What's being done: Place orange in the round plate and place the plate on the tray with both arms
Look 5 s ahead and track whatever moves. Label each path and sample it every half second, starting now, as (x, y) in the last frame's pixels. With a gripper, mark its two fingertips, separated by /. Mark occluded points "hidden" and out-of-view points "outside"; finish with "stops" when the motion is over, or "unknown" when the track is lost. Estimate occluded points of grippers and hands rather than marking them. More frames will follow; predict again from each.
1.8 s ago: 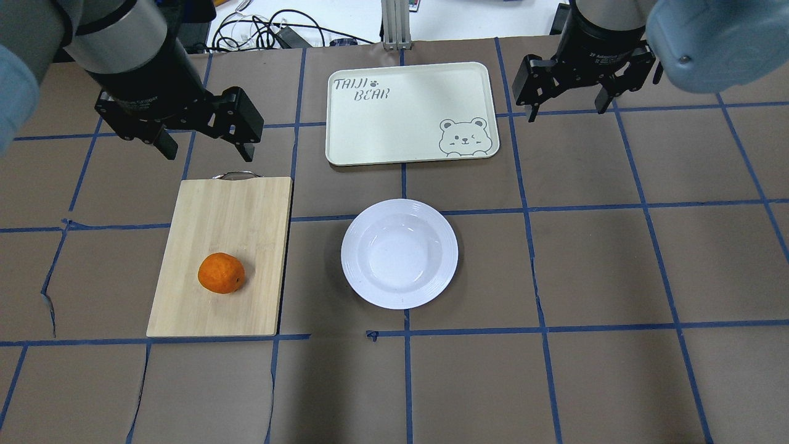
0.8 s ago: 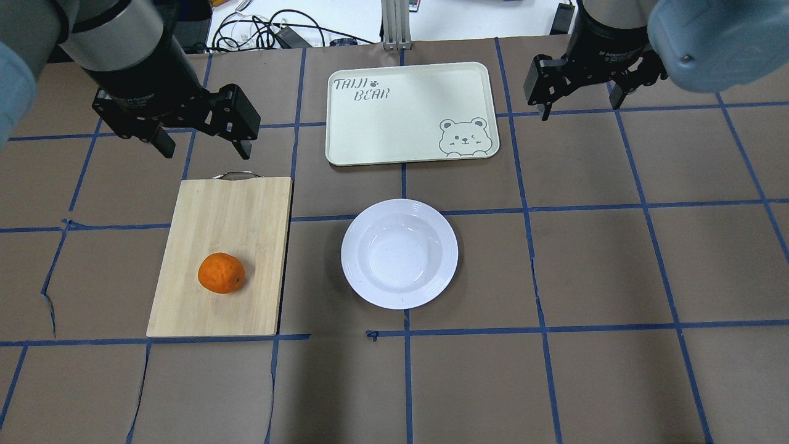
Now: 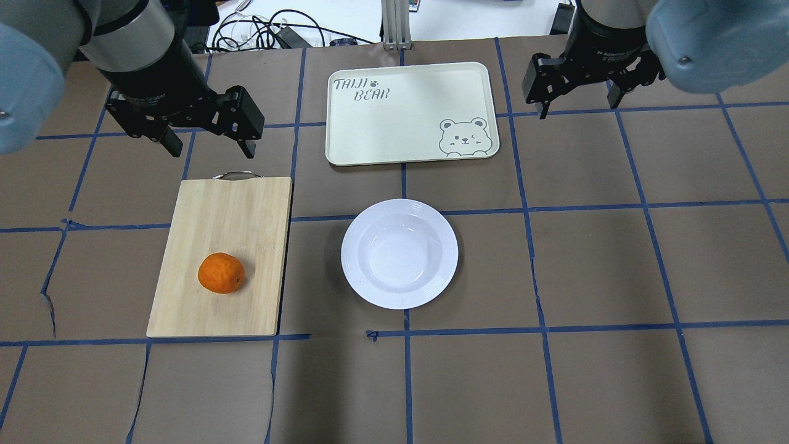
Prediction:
orange: (221, 273) (221, 273) (221, 272) (220, 270) (219, 269) (243, 242) (333, 231) (390, 239) (402, 242) (400, 239) (398, 237)
robot's left gripper: (193, 152)/(257, 153) (195, 184)/(248, 183) (199, 237)/(244, 242) (205, 263)/(247, 271) (204, 273)/(238, 282) (220, 243)/(254, 245) (316, 234)/(350, 221) (384, 255)/(415, 238) (363, 236)/(405, 217) (310, 163)/(364, 150) (257, 125)/(323, 122)
robot's right gripper: (543, 111)/(608, 103) (542, 111)/(606, 102) (541, 111)/(606, 103) (541, 113)/(605, 104) (541, 114)/(605, 105) (541, 114)/(605, 105) (541, 114)/(605, 106) (541, 115)/(605, 105) (531, 115)/(591, 107) (493, 129)/(546, 128) (462, 177)/(507, 181)

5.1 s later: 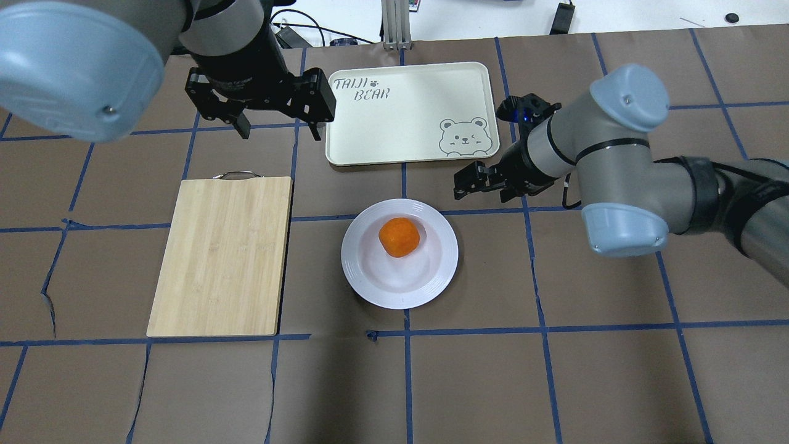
orange: (398, 237) (398, 237) (398, 237) (398, 237) (398, 237) (398, 237) (396, 236) (395, 223) (397, 194) (405, 145) (407, 100)
white round plate: (399, 253) (399, 253) (399, 253) (399, 253) (399, 253) (399, 253) (396, 253) (396, 240) (397, 210) (395, 139) (396, 91)
robot's left gripper: (250, 133)/(316, 133) (220, 152)/(284, 157) (186, 152)/(252, 154) (182, 159)/(249, 160) stops
robot's right gripper: (457, 192)/(500, 196) (438, 227)/(476, 232) (432, 242)/(468, 247) (427, 249)/(463, 261) (424, 251)/(458, 266) (420, 251)/(451, 264) (426, 256)/(440, 262) (431, 251)/(433, 252) (431, 217)/(434, 218) (428, 149)/(431, 151) (426, 102)/(429, 104)

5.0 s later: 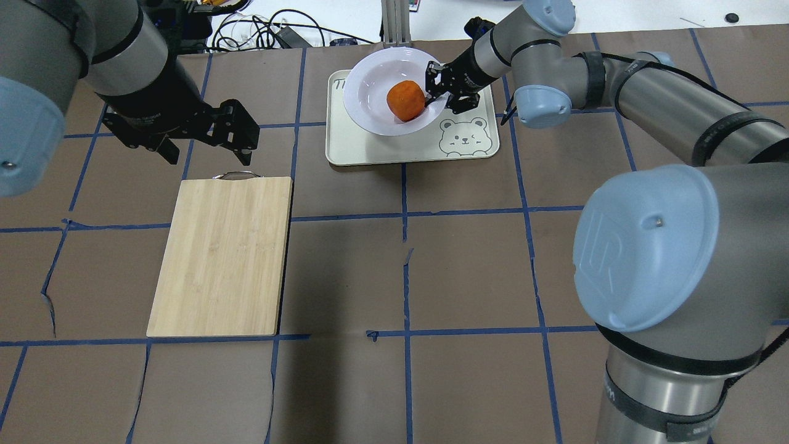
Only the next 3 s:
orange: (407, 100) (408, 99) (385, 89) (394, 98) (392, 97) stops
robot's right gripper: (426, 102)/(429, 104) (430, 104)/(433, 107) (431, 101)/(446, 112) (463, 79)/(492, 95) (504, 88)/(552, 95) (541, 118)/(603, 114) (544, 135)/(608, 130)

